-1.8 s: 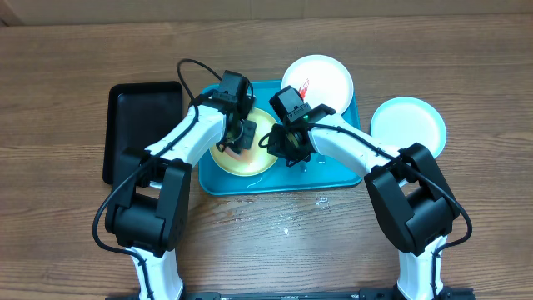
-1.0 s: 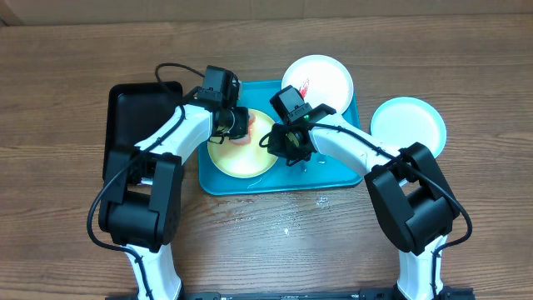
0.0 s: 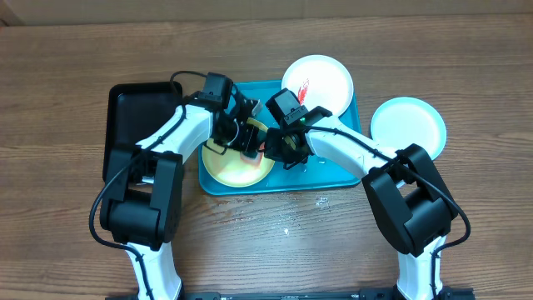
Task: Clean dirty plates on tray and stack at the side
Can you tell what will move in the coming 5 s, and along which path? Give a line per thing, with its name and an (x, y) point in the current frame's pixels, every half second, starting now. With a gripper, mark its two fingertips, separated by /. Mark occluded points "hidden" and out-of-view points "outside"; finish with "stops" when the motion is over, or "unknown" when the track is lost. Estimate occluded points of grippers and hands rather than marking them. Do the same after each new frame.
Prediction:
yellow plate: (238, 152) (238, 150) (238, 150) (238, 150) (239, 152) (245, 154) (271, 144) (285, 120) (296, 117) (305, 119) (343, 111)
pink and green sponge: (252, 153) (221, 155) (246, 167) (238, 138) (216, 161) (211, 102) (213, 116) (218, 138) (220, 144) (222, 147) (222, 148)
robot's left gripper: (257, 143)/(258, 143) (217, 141)/(217, 141) (252, 162)/(252, 162) (237, 127)/(237, 127) (217, 153)/(217, 153) (212, 80)/(213, 80) (215, 106)/(215, 106) (218, 128)/(218, 128) (223, 138)/(223, 138) stops
robot's right gripper: (277, 156)/(277, 156) (277, 154)/(277, 154) (277, 155)/(277, 155) (277, 155)/(277, 155) (277, 156)/(277, 156) (278, 159)/(278, 159) (316, 143)/(316, 143) (329, 127)/(329, 127) (317, 118)/(317, 118) (320, 118)/(320, 118) (366, 121)/(366, 121)

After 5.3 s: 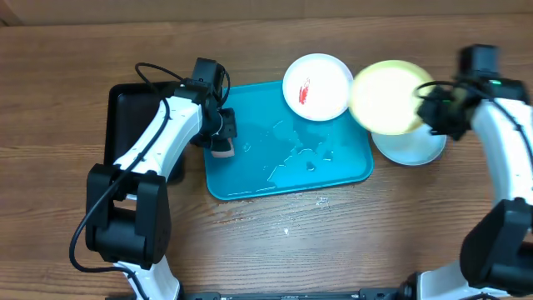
yellow plate: (391, 97) (427, 119) (413, 128) stops
white plate: (319, 87) (319, 87) (319, 87) (319, 87) (319, 87) (319, 87) (320, 89) (322, 90) (322, 90) (322, 90) (311, 110)
robot's right gripper: (427, 120)/(427, 120) (454, 146)/(454, 146) (442, 146)/(444, 148) (421, 147)/(428, 153) (372, 157)/(381, 160) (371, 166)/(372, 167) (366, 172)/(367, 172) (362, 178)/(368, 181) (360, 113)/(368, 117) (341, 117)/(349, 123) (319, 148)/(325, 152)

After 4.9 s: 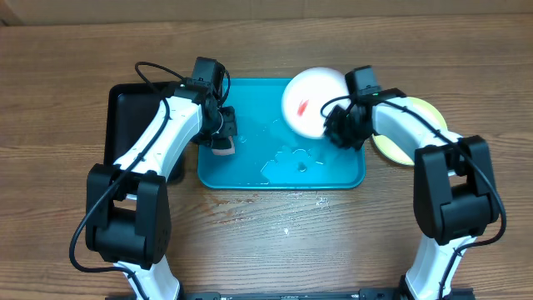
white plate: (317, 103) (285, 140) (285, 140) (286, 140) (277, 140) (262, 146) stops
pink and green sponge: (223, 147) (223, 146) (223, 146) (223, 146) (225, 145) (236, 146) (239, 153) (245, 156) (253, 156) (255, 154) (257, 152)
robot's left gripper: (223, 135)/(224, 135) (223, 135)/(224, 135) (223, 134)/(224, 134) (224, 134)/(224, 134) (225, 133)/(226, 133) (240, 133)/(240, 133) (237, 137)/(237, 137) (247, 148)/(247, 148) (259, 144)/(259, 144) (245, 156)/(246, 156) (259, 140)/(259, 140)
robot's right gripper: (326, 136)/(332, 141) (306, 168)/(314, 170) (316, 129)/(331, 127) (318, 136)/(326, 135) (314, 144)/(314, 144) (296, 151)/(296, 151) stops

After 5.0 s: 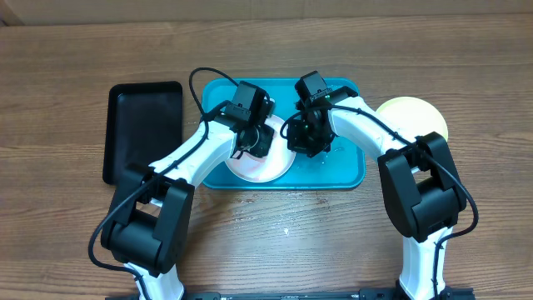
white plate: (259, 148) (259, 149) (257, 141) (256, 137) (252, 140) (250, 143) (250, 144) (249, 148) stops
pink and green sponge: (257, 152) (244, 166) (244, 162) (261, 158) (242, 142) (253, 158) (245, 147) (242, 162) (239, 153) (244, 161) (245, 155)
robot's left gripper: (259, 140)/(259, 140) (246, 163)/(246, 163) (244, 148)/(244, 148) (264, 153)/(265, 153) (237, 132)/(237, 132) (249, 161)/(249, 162) (247, 130)/(248, 130) (234, 160)/(234, 160) (253, 136)/(254, 136) (231, 156)/(231, 156) (257, 139)/(257, 139)
robot's right gripper: (296, 150)/(296, 150) (295, 152)/(295, 152) (293, 149)/(293, 149) (292, 150)/(292, 150) (287, 152)/(287, 152) (286, 154)/(286, 154) (286, 155)/(286, 155) stops

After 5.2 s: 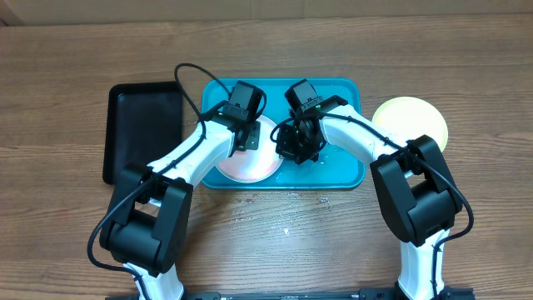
white plate: (247, 148) (253, 149) (282, 142) (315, 133) (319, 118) (315, 100) (321, 88) (321, 88) (364, 93) (406, 99) (408, 112)
pink and green sponge: (242, 144) (230, 165) (231, 138) (230, 133) (230, 133) (230, 133) (230, 133) (230, 133) (230, 133) (230, 133) (216, 129)
robot's left gripper: (238, 135)/(239, 135) (236, 160)/(237, 160) (232, 121)/(233, 120) stops
robot's right gripper: (284, 158)/(284, 158) (283, 159)/(283, 159) (317, 151)/(317, 151) (354, 137)/(354, 137) (356, 124)/(356, 124) (348, 116)/(348, 116) (359, 110)/(359, 110) (359, 111)/(359, 111) (361, 120)/(361, 120) (441, 128)/(441, 128) (442, 151)/(445, 155)

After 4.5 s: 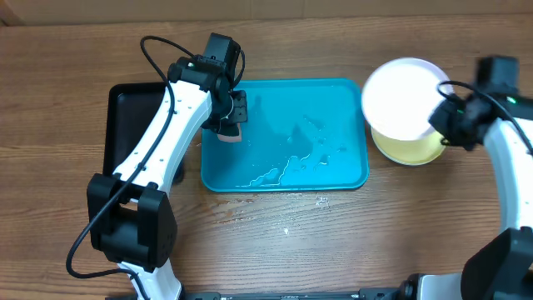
white plate: (406, 99) (408, 112) (409, 125) (410, 130) stops
pink and green sponge: (230, 133) (216, 129) (203, 126) (175, 123) (161, 125) (163, 129) stops
robot's left gripper: (232, 121)/(232, 121) (232, 121)/(232, 121) (216, 115)/(216, 114) (163, 104)/(163, 104) (146, 125)/(169, 118) (140, 94)/(182, 84) (149, 68)/(194, 60) stops
robot's right gripper: (441, 128)/(441, 128) (442, 151)/(445, 155) (409, 127)/(429, 144) (368, 121)/(395, 133) (368, 121)/(397, 134) (370, 106)/(410, 119) (406, 99)/(458, 109) (402, 94)/(455, 100) (391, 133)/(444, 121) (376, 170)/(422, 160) (374, 174)/(418, 166)

